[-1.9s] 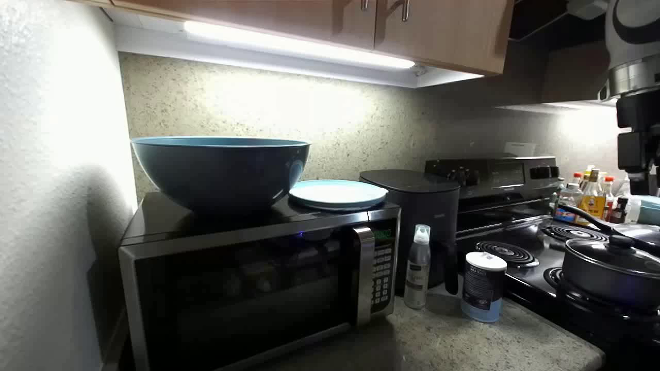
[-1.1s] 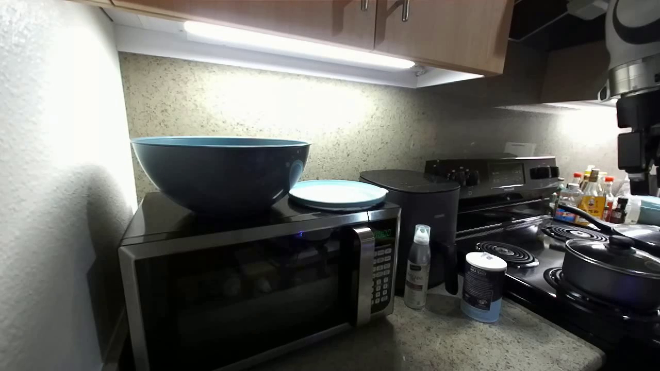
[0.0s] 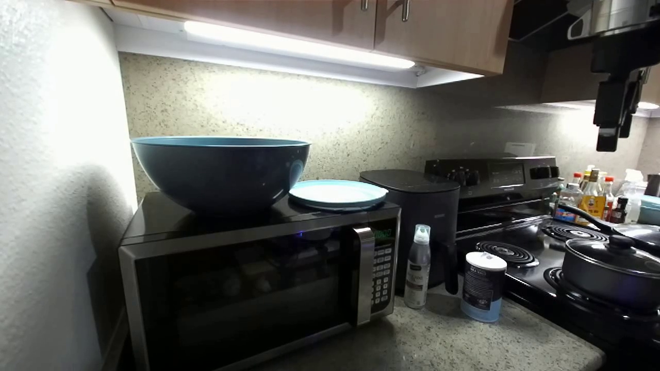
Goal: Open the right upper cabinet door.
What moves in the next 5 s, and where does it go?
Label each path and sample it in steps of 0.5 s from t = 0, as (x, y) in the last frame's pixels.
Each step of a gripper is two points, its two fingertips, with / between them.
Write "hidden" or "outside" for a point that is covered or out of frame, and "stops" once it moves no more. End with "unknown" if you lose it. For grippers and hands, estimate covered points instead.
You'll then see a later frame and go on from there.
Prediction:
black robot gripper: (605, 150)/(624, 137) (578, 142)/(592, 127) (525, 116)/(530, 104) (487, 87)/(505, 76) (468, 62)/(493, 54) (453, 28)/(485, 25) outside outside outside (407, 2)/(442, 0) (397, 3)/(431, 0)

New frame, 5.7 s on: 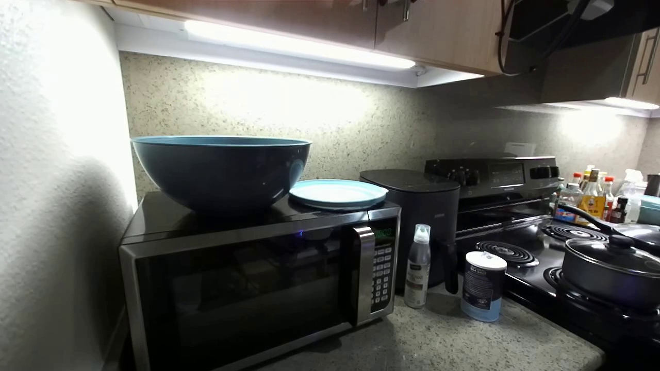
wooden cabinet door with metal handle: (445, 31) (445, 31) (447, 31) (450, 31) (453, 31) (456, 31) (462, 30) (464, 29) (468, 29) stops

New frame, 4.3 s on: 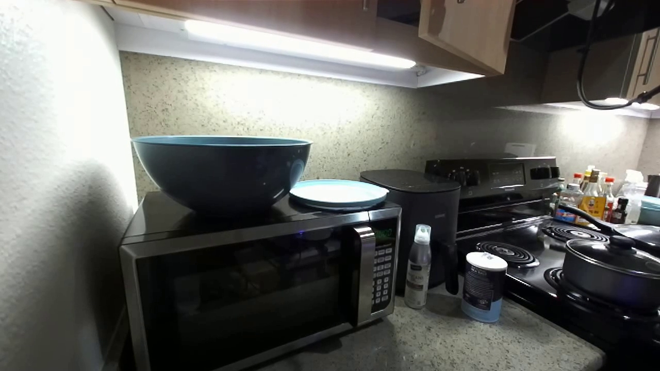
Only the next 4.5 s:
wooden cabinet door with metal handle: (470, 29) (469, 29) (478, 28) (487, 27) (495, 27) (501, 29) (506, 31) (518, 28) (526, 26) (526, 26)

